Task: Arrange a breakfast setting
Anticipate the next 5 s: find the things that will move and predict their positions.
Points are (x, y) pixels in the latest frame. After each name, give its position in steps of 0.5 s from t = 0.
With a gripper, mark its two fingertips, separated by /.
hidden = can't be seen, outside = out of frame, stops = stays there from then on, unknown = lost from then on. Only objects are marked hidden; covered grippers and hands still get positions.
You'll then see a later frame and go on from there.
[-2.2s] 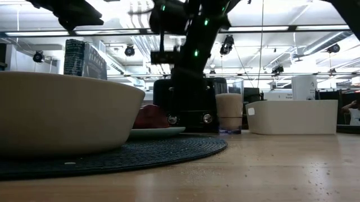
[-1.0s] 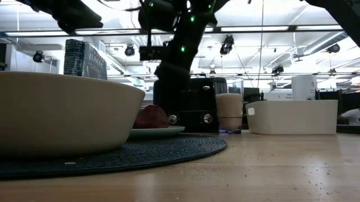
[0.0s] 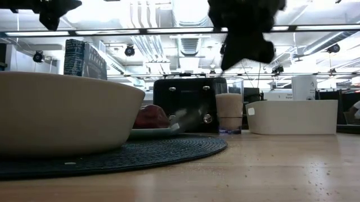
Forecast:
metal spoon: (184, 120) (168, 129) (160, 138) (191, 145) (190, 145) (181, 144) (188, 141) (201, 143) (178, 143) (165, 139) (162, 140)
small pale plate: (146, 132) (147, 132) (147, 131) (147, 131) (147, 132) (147, 131) (144, 132) (144, 132) (140, 132) stops
dark red apple: (150, 118) (150, 118) (150, 118) (150, 118) (150, 118) (148, 118) (145, 119) (145, 119) stops
robot's left gripper: (82, 5)/outside outside outside outside outside outside outside outside outside outside outside
robot's right gripper: (216, 82)/(216, 82) (210, 107)/(211, 107) (189, 127)/(198, 135) (214, 151)/(218, 154) (167, 160)/(167, 160) (153, 136)/(154, 136) (159, 150)/(159, 150) (190, 135)/(190, 135) (178, 156)/(178, 156) (149, 140)/(149, 140) (170, 146)/(170, 146)

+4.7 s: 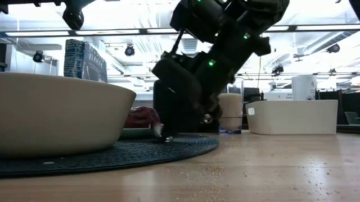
blue cereal box: (84, 85) (84, 85) (84, 85) (84, 85) (83, 85) (81, 85) (71, 85) (78, 85) (80, 85) (81, 85) (84, 85)
robot's left gripper: outside outside (123, 6)/outside (136, 56)/(141, 55) (130, 89)/(136, 89) (125, 98)/(131, 98) (124, 110)/(130, 109) (131, 108)/(132, 107) (125, 94)/(125, 94) (116, 97)/(116, 97) (117, 100)/(119, 100)
robot's right gripper: (156, 145)/(156, 145) (166, 129)/(166, 129) (186, 71)/(186, 71) (208, 27)/(208, 27) (217, 20)/(217, 20) stops

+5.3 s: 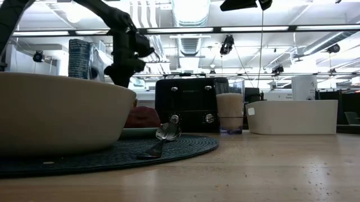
robot's left gripper: (120, 95)/(123, 94) (135, 54)/(137, 50) (92, 5)/outside (75, 8)/(67, 0) (85, 37)/(77, 31) (91, 55)/(88, 52) (93, 63)/(90, 60) (93, 66)/(90, 63) (93, 68)/(91, 65) stops
robot's right gripper: (219, 20)/(219, 20) (213, 20)/(213, 20) (226, 19)/(226, 19) (250, 25)/(250, 25) (266, 46)/(266, 46) (269, 53)/(269, 53) (273, 85)/(273, 85) (273, 87)/(273, 87) (293, 64)/(293, 64) (301, 62)/(301, 62) (301, 63)/(301, 63)

